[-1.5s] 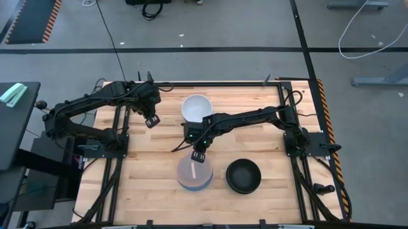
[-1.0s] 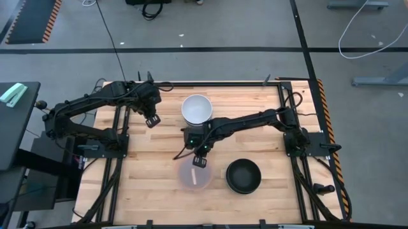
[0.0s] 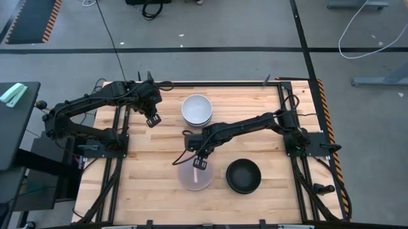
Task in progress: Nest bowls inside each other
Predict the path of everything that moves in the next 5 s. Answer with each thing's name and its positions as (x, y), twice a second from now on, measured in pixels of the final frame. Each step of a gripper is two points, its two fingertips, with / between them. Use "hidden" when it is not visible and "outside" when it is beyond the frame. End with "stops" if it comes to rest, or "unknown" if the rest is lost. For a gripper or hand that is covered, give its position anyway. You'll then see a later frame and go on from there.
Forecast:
translucent pink bowl: (196, 174) (196, 173) (195, 172) (195, 170) (195, 168) (195, 167) stops
blue bowl: (195, 175) (195, 174) (195, 173) (195, 172) (195, 170) (195, 168) stops
robot's right gripper: (200, 155)/(200, 155) (199, 157)/(200, 156) (199, 157)/(200, 154) (198, 157)/(200, 152) (198, 155)/(200, 150) (199, 151)/(202, 146) (198, 149)/(200, 144) (196, 144)/(197, 139) (197, 141)/(197, 141) (197, 145)/(197, 145) (200, 148)/(200, 148)

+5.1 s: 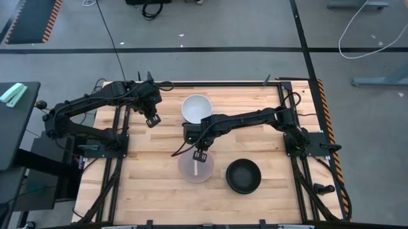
robot's right gripper: (199, 148)/(199, 148) (215, 151)/(215, 151) (229, 175)/(230, 173) (251, 190)/(252, 187) (254, 196)/(256, 191) (257, 193)/(258, 188) (253, 192)/(253, 186) (251, 197)/(251, 192) (251, 199)/(251, 194) (247, 197)/(247, 192) (245, 192)/(245, 189)

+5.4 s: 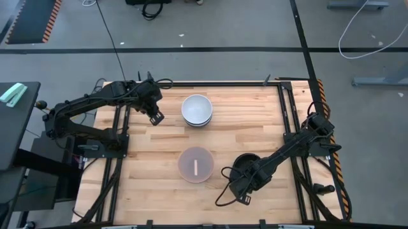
translucent pink bowl: (196, 165) (196, 165) (196, 165) (196, 165) (196, 165) (196, 165) (200, 162) (210, 157) (215, 154) stops
blue bowl: (196, 166) (196, 166) (196, 166) (196, 166) (196, 166) (196, 166) hidden hidden hidden (215, 155) (215, 155)
black bowl: (249, 170) (243, 160) (238, 149) (228, 138) (211, 137) (204, 146) (203, 154) (211, 151) (216, 149) stops
robot's left gripper: (159, 110)/(159, 110) (157, 109)/(157, 110) (152, 106)/(152, 106) (147, 96)/(147, 97) (146, 90)/(147, 91) (147, 91)/(147, 91) (155, 94)/(155, 94) (157, 95)/(157, 95) (158, 96)/(159, 97) stops
robot's right gripper: (243, 186)/(244, 184) (239, 172)/(239, 171) (235, 163)/(235, 163) (223, 155)/(223, 155) (205, 155)/(205, 154) (203, 164)/(203, 164) (201, 172)/(201, 171) (216, 166)/(216, 165) (215, 166)/(215, 166) (214, 167)/(215, 162) (214, 162)/(215, 157)

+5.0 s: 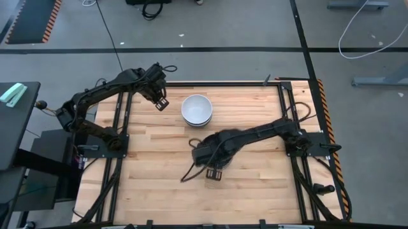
white bowl: (197, 109) (197, 109) (197, 109) (197, 109) (197, 109) (197, 109) (198, 110) (199, 111) (199, 110) (201, 114) (206, 127)
robot's right gripper: (214, 162)/(215, 157) (211, 117)/(213, 113) (211, 101)/(214, 98) (209, 102)/(212, 99) (207, 101)/(210, 98) (205, 103)/(208, 100) (207, 107)/(209, 104) (207, 104)/(208, 104) (208, 103)/(208, 103) (209, 97)/(210, 97) (219, 95)/(219, 95)

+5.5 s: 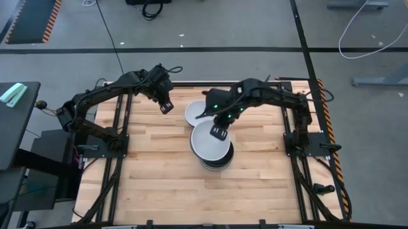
white bowl: (210, 141) (219, 145) (220, 148) (217, 148) stops
robot's left gripper: (170, 100)/(171, 101) (167, 105)/(168, 106) (169, 104)/(169, 104) (169, 104)/(170, 104) (170, 103)/(170, 104) (173, 107)/(174, 108) (181, 112)/(182, 115) (187, 108)/(188, 111) (190, 106)/(191, 109) (190, 101)/(192, 104) (191, 105)/(193, 108)
robot's right gripper: (216, 126)/(216, 125) (227, 133)/(227, 132) (225, 135)/(226, 135) (223, 138)/(223, 138) (222, 135)/(223, 134) (222, 137)/(224, 134) (229, 130)/(231, 127) (237, 123)/(239, 120) (238, 130)/(240, 127) stops

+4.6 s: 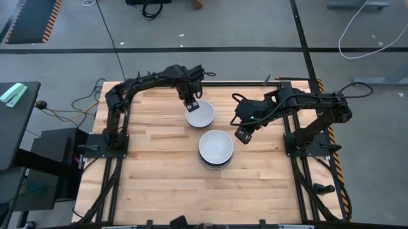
translucent pink bowl: (215, 153) (215, 153) (215, 153) (215, 153) (215, 153) (215, 153) (215, 153) (215, 153) (215, 153) (213, 153) (207, 153)
blue bowl: (215, 155) (215, 155) (215, 155) (215, 155) (215, 155) (215, 155) (215, 155) (215, 155) (215, 154) (213, 154) (207, 154)
black bowl: (215, 150) (215, 150) (215, 150) (215, 150) (215, 150) (215, 150) (215, 150) (215, 150) (215, 150) (213, 150) (207, 150)
white bowl: (216, 147) (216, 147) (216, 147) (216, 147) (216, 147) (216, 147) (216, 147) (216, 147) (216, 147) (214, 147) (207, 147)
white bowl: (200, 114) (201, 116) (201, 118) (197, 121) (191, 120) (193, 112) (196, 124) (197, 137) (196, 147) (195, 151) (194, 153)
robot's left gripper: (190, 102)/(192, 104) (191, 105)/(193, 108) (192, 109)/(193, 112) (194, 111)/(194, 111) (188, 110)/(188, 110) (188, 98)/(188, 99) (194, 106)/(194, 107) (197, 126)/(197, 127) (197, 130)/(197, 130) (197, 134)/(197, 135) (197, 135)/(196, 136)
robot's right gripper: (238, 130)/(241, 127) (238, 129)/(241, 126) (239, 128)/(241, 125) (238, 128)/(241, 125) (239, 126)/(241, 123) (245, 130)/(247, 127) (255, 129)/(257, 127) (249, 135)/(251, 134) (240, 142)/(240, 142) (236, 148)/(236, 148) (223, 153)/(223, 153)

